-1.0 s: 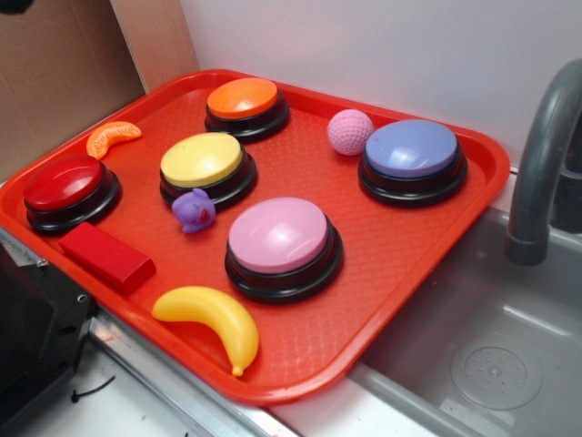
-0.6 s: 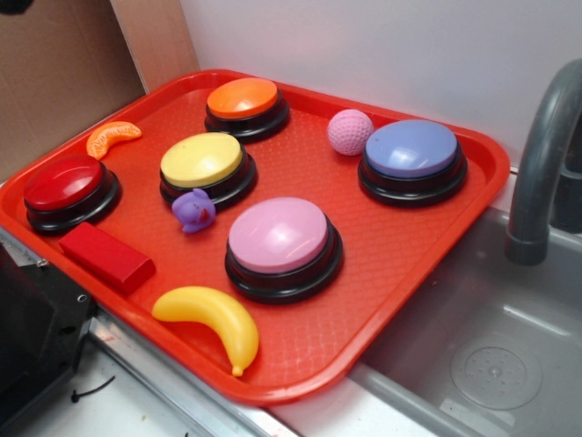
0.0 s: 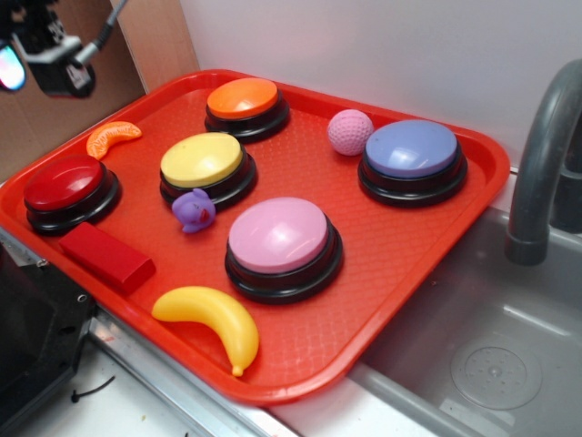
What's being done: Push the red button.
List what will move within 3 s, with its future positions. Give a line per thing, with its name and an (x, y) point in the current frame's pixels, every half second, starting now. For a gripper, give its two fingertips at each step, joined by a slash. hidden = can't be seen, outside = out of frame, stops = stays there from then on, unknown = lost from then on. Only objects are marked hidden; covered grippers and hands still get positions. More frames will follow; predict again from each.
robot's right gripper: (19, 88)/(77, 92) (37, 157)/(97, 160) (56, 164)/(115, 168) (53, 166)/(112, 173) (42, 148)/(100, 155) (26, 131)/(87, 137) (17, 122)/(78, 127)

